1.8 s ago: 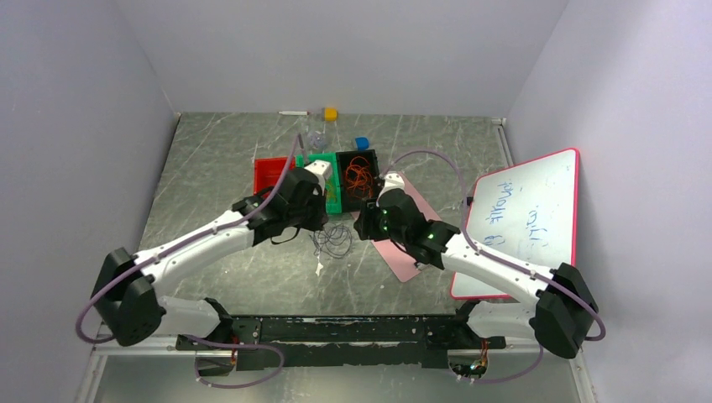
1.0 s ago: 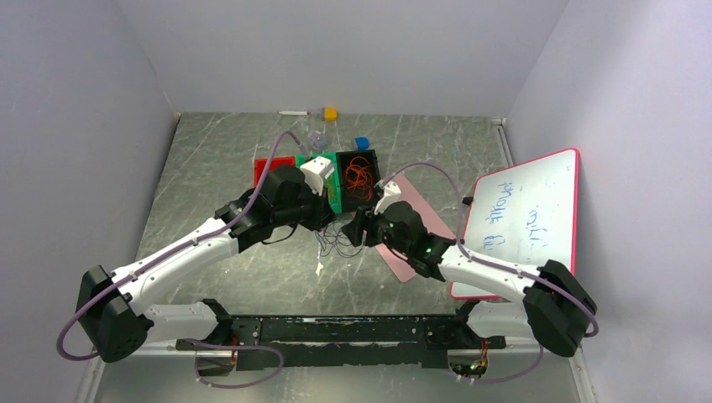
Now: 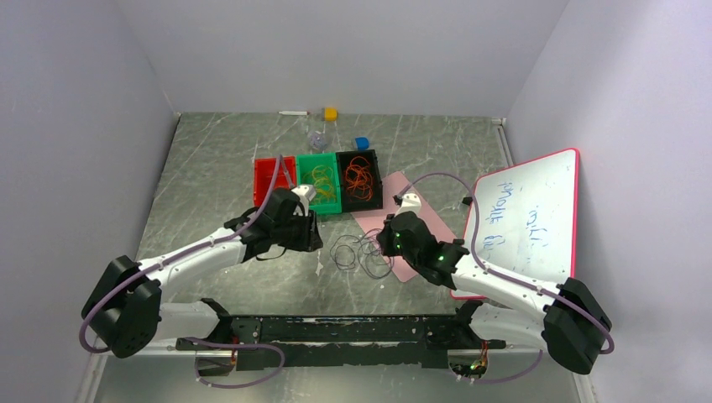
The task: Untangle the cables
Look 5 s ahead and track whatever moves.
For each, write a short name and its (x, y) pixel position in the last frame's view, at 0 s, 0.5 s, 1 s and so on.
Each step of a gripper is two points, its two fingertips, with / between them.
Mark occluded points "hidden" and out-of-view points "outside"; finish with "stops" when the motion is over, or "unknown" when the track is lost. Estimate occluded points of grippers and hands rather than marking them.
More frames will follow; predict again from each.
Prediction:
thin purple cable: (357, 250) (356, 250) (356, 250) (349, 234) (360, 246) (359, 240) (355, 235) (352, 234) (349, 233) (350, 221) (356, 200)
robot's left gripper: (313, 243)/(322, 244) (324, 241)/(335, 243) (334, 246)/(339, 247) (324, 218)/(325, 218) (272, 171)/(272, 171) (298, 195)/(307, 198) (328, 202)/(339, 213) (348, 211)/(358, 225) (356, 217)/(360, 223) (359, 198)/(359, 198) (351, 172)/(351, 172)
robot's right gripper: (379, 236)/(379, 236) (379, 238)/(379, 238) (380, 240)/(380, 240) (389, 240)/(389, 240) (397, 243)/(397, 243) (387, 226)/(387, 226) (371, 215)/(371, 215) (365, 215)/(365, 215) (364, 215)/(364, 215) (369, 211)/(381, 212) (367, 212)/(384, 211)

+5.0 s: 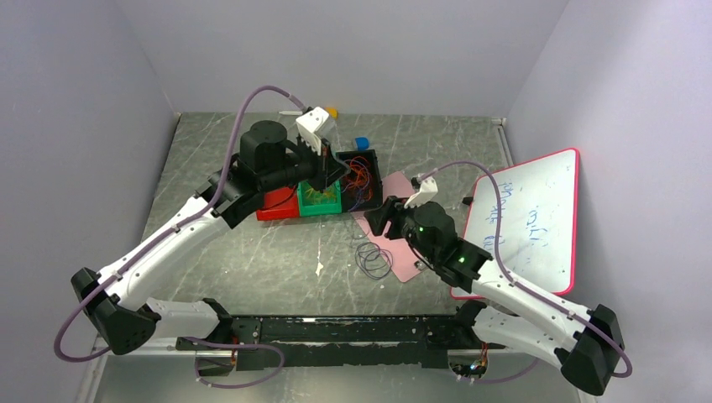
thin purple cable: (356, 198) (328, 152) (276, 133) (269, 141) (275, 159) (280, 177) (276, 187) stops
robot's left gripper: (350, 169)/(350, 169) (318, 136)/(318, 136) (273, 120)/(273, 120) (265, 133)/(265, 133) (262, 142)/(262, 142) (274, 159)/(274, 159) (268, 172)/(268, 172) (270, 179)/(270, 179) (272, 183)/(273, 183) (262, 160)/(275, 157) (300, 192)/(314, 193)
robot's right gripper: (366, 212)/(383, 211) (362, 225)/(379, 223) (362, 226)/(379, 224) (362, 226)/(379, 224) (361, 227)/(379, 225) (362, 229)/(379, 227) (362, 232)/(379, 230) (361, 234)/(378, 233) (361, 234)/(378, 233) (363, 231)/(381, 231) (377, 240)/(396, 241)

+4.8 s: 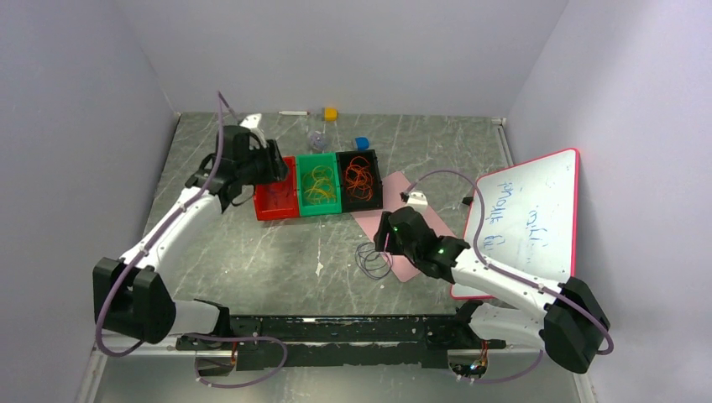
thin purple cable: (374, 260) (374, 260) (374, 260) (374, 260) (374, 260) (374, 260) (374, 260) (374, 260) (373, 260) (370, 235) (371, 231)
robot's left gripper: (276, 172)/(290, 171) (339, 227)/(349, 232) (362, 237)/(370, 247) (367, 243)/(374, 253) (368, 247)/(373, 255) (370, 246)/(370, 246) (370, 234)/(378, 247) (371, 249)/(377, 259) (369, 250)/(369, 250) (373, 222)/(373, 222) (371, 218)/(371, 218)
robot's right gripper: (375, 237)/(394, 238) (396, 232)/(413, 238) (397, 235)/(413, 241) (396, 235)/(412, 241) (396, 235)/(411, 241) (395, 235)/(411, 241) (394, 234)/(410, 240) (394, 235)/(409, 240) (392, 234)/(408, 239) (377, 224)/(393, 225) (360, 227)/(373, 226)

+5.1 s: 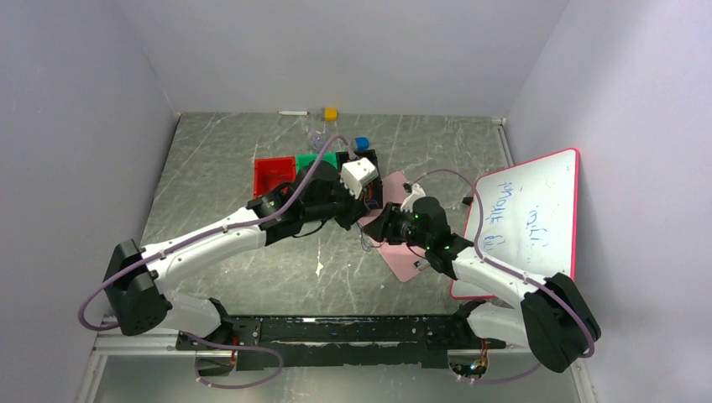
thin purple cable: (372, 230) (368, 208) (366, 201) (360, 203) (362, 203) (348, 199) (323, 189) (301, 188) (287, 184) (281, 183) (277, 183)
robot's left gripper: (370, 212)/(370, 212) (365, 186)/(365, 186) (363, 182)/(363, 182) (365, 184)/(365, 184) (364, 185)/(364, 185) (314, 150)/(314, 150) (267, 132)/(267, 132) (250, 151)/(250, 151) (260, 161)/(260, 161) (263, 174)/(267, 174) (254, 173)/(265, 170)
robot's right gripper: (364, 228)/(373, 228) (377, 233)/(377, 233) (369, 222)/(381, 223) (357, 221)/(369, 221) (366, 222)/(366, 222) (387, 224)/(387, 224) (385, 229)/(385, 229) (365, 210)/(365, 210) (323, 181)/(323, 181) (305, 170)/(305, 170) (281, 166)/(281, 166)

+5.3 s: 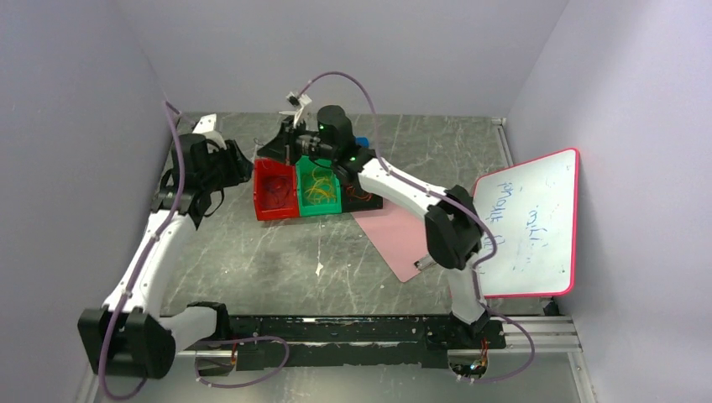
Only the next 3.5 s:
robot's left gripper: (239, 168)/(252, 165) (231, 181)/(245, 178) (231, 183)/(244, 181) (232, 186)/(245, 183) (234, 190)/(246, 187) (236, 193)/(251, 189) (237, 188)/(252, 185) (216, 183)/(240, 180)
robot's right gripper: (258, 153)/(258, 153) (249, 158)/(249, 158) (276, 183)/(276, 183) (275, 179)/(275, 179) (271, 187)/(272, 186) (270, 182)/(282, 175) (315, 179)/(332, 172) (396, 191)/(432, 191)

